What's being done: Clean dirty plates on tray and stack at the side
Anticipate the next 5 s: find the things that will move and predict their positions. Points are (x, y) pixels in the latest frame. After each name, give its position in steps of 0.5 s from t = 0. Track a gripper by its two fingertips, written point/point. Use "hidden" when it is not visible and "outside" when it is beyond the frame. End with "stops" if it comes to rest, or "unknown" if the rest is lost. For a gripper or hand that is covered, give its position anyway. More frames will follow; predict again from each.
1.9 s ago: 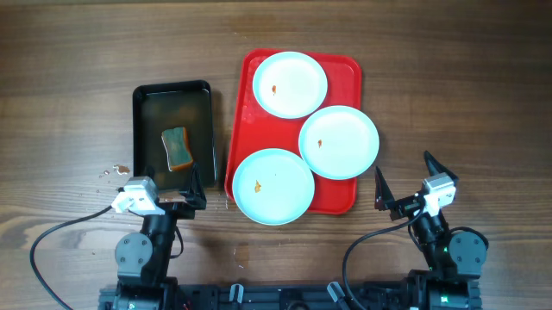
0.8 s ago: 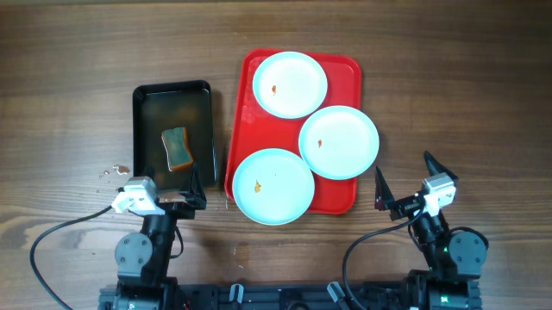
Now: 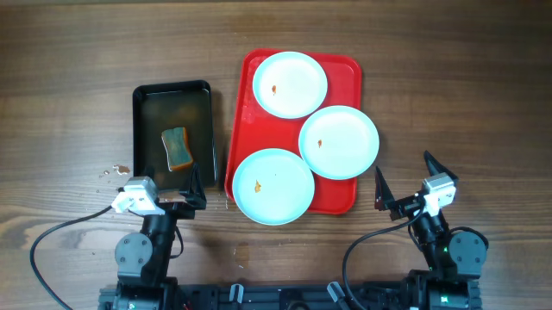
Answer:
robot's left gripper: (147, 166)/(190, 163) (147, 166)/(190, 163) (170, 165)/(211, 171) (162, 145)/(206, 154) (165, 153)/(209, 147) (156, 170)/(195, 157) (164, 154)/(182, 147) (168, 156)/(172, 155) (166, 141)/(174, 138) (165, 145)/(179, 142) (174, 154)/(176, 153)
robot's right gripper: (377, 167)/(423, 153) (377, 167)/(423, 153) (368, 173)/(407, 156) (362, 184)/(394, 159) (359, 138)/(386, 139) (321, 171)/(352, 170) stops

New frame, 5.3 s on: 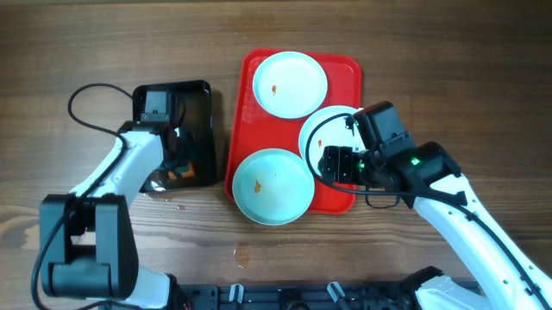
green and orange sponge: (179, 161) (245, 120) (310, 115) (336, 138) (324, 135) (312, 132) hidden (244, 115) (175, 131) (176, 141) (176, 146)
light blue plate: (339, 142) (339, 142) (339, 142) (338, 139) (337, 137) (336, 135) (333, 139) (338, 143) (341, 128) (340, 117) (339, 110)
robot's left gripper: (176, 156)/(176, 156) (239, 106)/(239, 106) (315, 111)/(315, 111) (335, 135)/(335, 135) (328, 138)/(329, 138) (302, 125)/(302, 125) (293, 124)/(293, 124) (241, 105)/(241, 105) (165, 122)/(165, 122) (168, 137)/(168, 137) (168, 137)/(168, 137)
robot's right gripper: (320, 165)/(355, 168) (366, 137)/(397, 149) (367, 135)/(386, 141) (374, 142)/(375, 143) (372, 145)/(373, 146) (371, 148)/(372, 148) (369, 149)/(369, 150) (375, 150)/(375, 150) (381, 128)/(381, 128) (373, 107)/(373, 107) (370, 107)/(370, 107)

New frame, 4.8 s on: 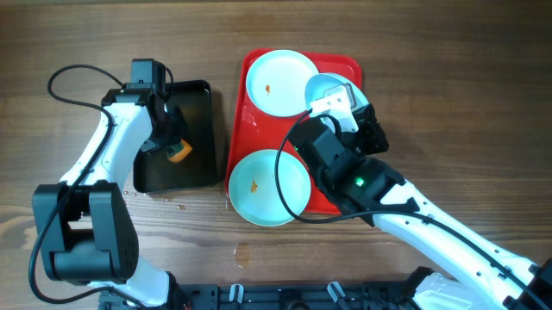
light blue plate: (339, 110) (339, 110) (340, 110) (344, 112) (352, 115) (360, 117) (428, 124) (431, 138) stops
light blue plate: (270, 187) (270, 187) (270, 187) (270, 187) (270, 187) (270, 187) (270, 187) (270, 187) (270, 187) (271, 184) (291, 167)
robot's right gripper: (370, 107)/(370, 107) (370, 107)/(370, 107) (370, 107)/(370, 107) (370, 107)/(371, 107) (369, 107)/(370, 107) (389, 116)/(390, 116) (475, 142)/(476, 143) (458, 142)/(469, 155) (341, 161)/(356, 161) (299, 202)/(305, 200) (330, 166)/(330, 166)

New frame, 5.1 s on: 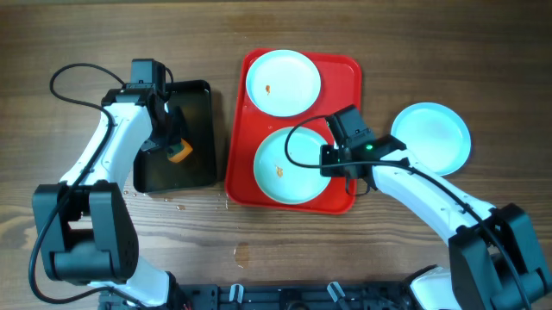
green and orange sponge: (176, 146) (176, 146) (177, 146) (182, 147) (185, 151) (184, 158) (205, 148) (260, 131) (302, 144) (294, 155) (282, 158)
robot's left gripper: (169, 137)/(169, 137) (170, 137)/(170, 137) (170, 137)/(170, 137) (179, 137)/(184, 136) (180, 148)/(190, 145) (170, 155)/(181, 152) (190, 151)/(190, 151) (271, 131)/(271, 131) (299, 147)/(299, 147) (289, 159)/(289, 159) (268, 156)/(268, 156)

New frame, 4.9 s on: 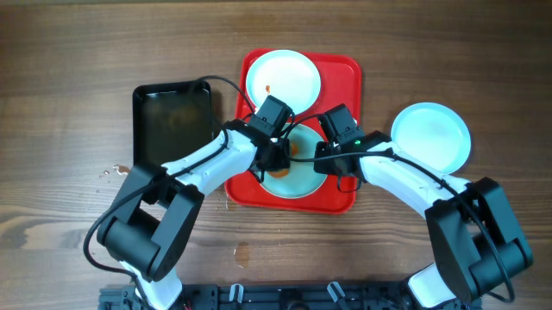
green and orange sponge: (282, 158) hidden hidden (166, 145) (172, 164) stops
light blue plate: (290, 161) (287, 161) (289, 163) (304, 159) (325, 155) (327, 165) (330, 167) (328, 162) (329, 147) (328, 136) (327, 126)
robot's left gripper: (273, 159)/(273, 159) (248, 149)/(248, 149) (215, 128)/(215, 128) (155, 138)/(156, 137) (156, 146)/(160, 144) (154, 148)/(163, 142) (143, 155)/(179, 135) stops
robot's right gripper: (328, 163)/(328, 163) (322, 165)/(322, 165) (328, 166)/(328, 166) (340, 149)/(340, 149) (343, 132)/(344, 132) (348, 135)/(355, 133) (374, 150)/(389, 152) (360, 167)/(360, 167) (377, 139)/(377, 139) (355, 132)/(356, 132) (351, 121)/(351, 121)

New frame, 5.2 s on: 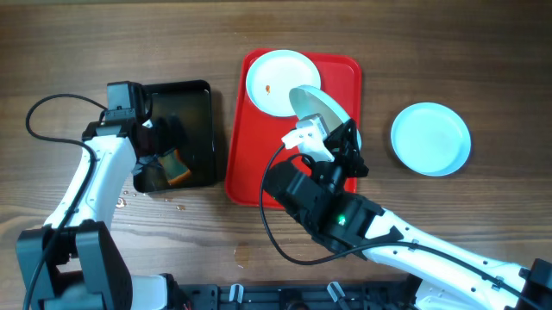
light blue plate: (326, 121) (327, 121) (323, 124) (320, 125) (388, 119) (430, 131) (430, 139) stops
light blue plate: (283, 83) (283, 83) (283, 83) (283, 83) (283, 83) (283, 83) (284, 90) (286, 102) (287, 115) (293, 123) (298, 127)
robot's right gripper: (351, 121)/(352, 121) (351, 121)/(352, 121) (348, 122)/(348, 122) (346, 124)/(346, 124) (436, 125)/(436, 126) (468, 158)/(471, 161) (405, 121)/(423, 129) (309, 103)/(326, 98) (310, 97)/(320, 95) (336, 137)/(339, 137) (322, 106)/(346, 101)

